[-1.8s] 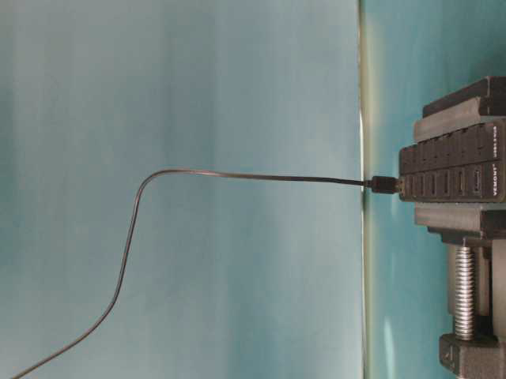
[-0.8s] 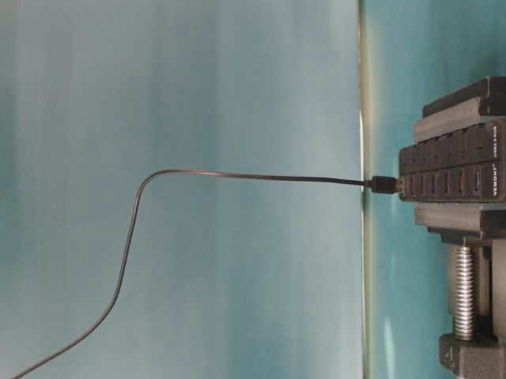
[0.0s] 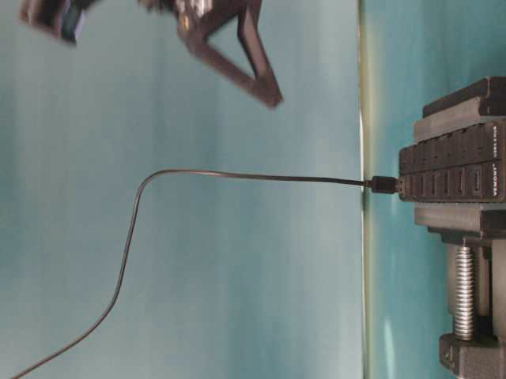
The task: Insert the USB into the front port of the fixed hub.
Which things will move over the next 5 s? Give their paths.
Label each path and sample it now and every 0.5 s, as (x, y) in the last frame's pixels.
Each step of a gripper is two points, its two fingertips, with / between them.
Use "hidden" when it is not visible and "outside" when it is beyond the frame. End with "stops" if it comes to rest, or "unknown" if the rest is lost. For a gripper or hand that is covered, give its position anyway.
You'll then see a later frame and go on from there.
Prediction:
black USB plug with cable: (386, 185) (386, 185) (386, 185) (386, 185) (386, 185) (386, 185) (386, 185) (386, 185) (386, 185) (386, 185) (362, 190)
robot's right gripper: (275, 97)/(275, 97) (301, 146)/(301, 146) (316, 163)/(316, 163) (345, 167)/(317, 170) (371, 190)/(338, 189) (388, 187)/(354, 185) (384, 191)/(354, 190) (385, 191)/(359, 190) (371, 191)/(365, 191) (370, 192)/(366, 191) (343, 190)/(339, 190)

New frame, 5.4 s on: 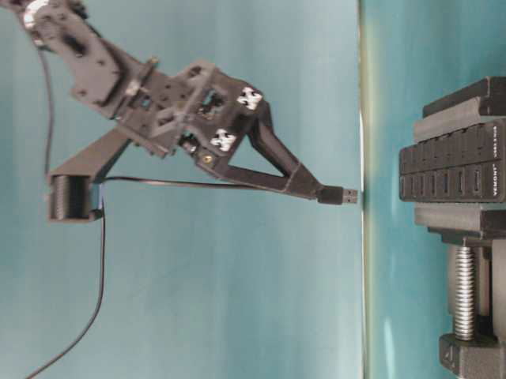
black USB plug with cable: (334, 195) (321, 195) (333, 185) (361, 178) (391, 177) (415, 178) (429, 182) (435, 181) (443, 178) (446, 184) (447, 187)
robot's right gripper: (312, 200)/(309, 200) (287, 198)/(285, 198) (303, 191)/(300, 192) (333, 178)/(330, 179) (365, 184)/(361, 184) (389, 185)/(384, 186) (406, 191)/(401, 192) (414, 189)/(408, 189) (418, 189)/(413, 189) (427, 189)/(421, 189) (433, 185)/(428, 186)

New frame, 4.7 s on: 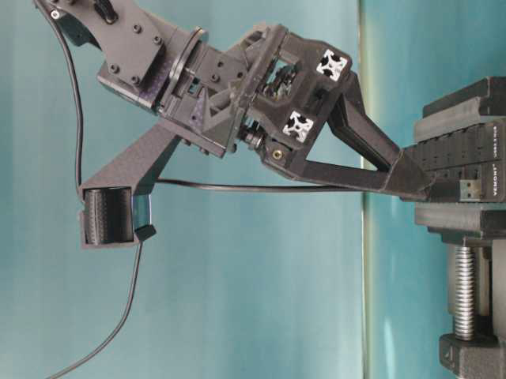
black USB plug with cable: (447, 189) (447, 185) (448, 181) (449, 179) (439, 177) (439, 175) (448, 175) (457, 178) (462, 180) stops
robot's right gripper: (429, 193)/(424, 193) (435, 179)/(429, 180) (433, 173)/(428, 174) (432, 166)/(426, 167) (412, 176)/(407, 176) (417, 176)/(412, 177) (430, 175)/(425, 176) (445, 182)/(439, 182) (455, 180)/(448, 180) (466, 181)/(460, 181) (467, 181)/(461, 181)

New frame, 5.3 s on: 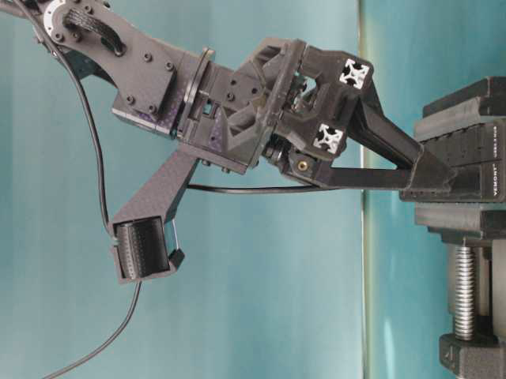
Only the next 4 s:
robot's right gripper: (466, 182)/(459, 182) (499, 171)/(455, 176) (465, 172)/(420, 177) (415, 150)/(381, 157) (359, 123)/(336, 134) (343, 115)/(325, 127) (327, 80)/(312, 99) (300, 57)/(291, 83) unknown

